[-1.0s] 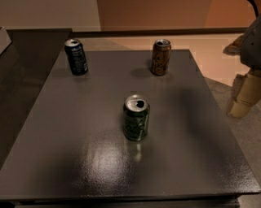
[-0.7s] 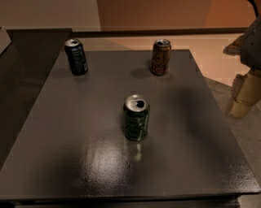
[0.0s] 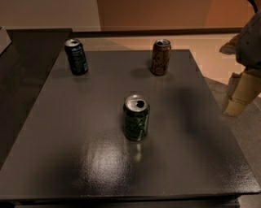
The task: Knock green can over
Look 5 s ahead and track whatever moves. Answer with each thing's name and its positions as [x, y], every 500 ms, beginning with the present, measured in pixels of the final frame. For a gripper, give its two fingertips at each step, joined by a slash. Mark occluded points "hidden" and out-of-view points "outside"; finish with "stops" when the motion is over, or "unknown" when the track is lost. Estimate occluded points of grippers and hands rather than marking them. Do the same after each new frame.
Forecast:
green soda can: [136, 118] [136, 118] [136, 118] [136, 118] [136, 118] [136, 118] [136, 118] [136, 117] [135, 114] [144, 108] [153, 103]
robot gripper: [228, 117]/[220, 50] [205, 118]/[200, 54] [167, 119]/[162, 61] [160, 121]/[152, 64] [153, 124]/[143, 67] [148, 130]/[139, 74] [142, 135]/[135, 82] [136, 134]/[132, 89] [130, 124]/[130, 96] [138, 115]/[138, 87] [148, 110]/[147, 83]

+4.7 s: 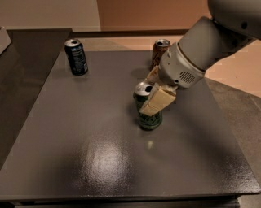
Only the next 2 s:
green soda can: [148, 106] [156, 102] [156, 101] [151, 103] [146, 104]
robot gripper: [142, 112]/[142, 84] [151, 109]/[150, 83] [151, 110]/[149, 85] [146, 112]/[145, 88] [142, 115]/[140, 91]

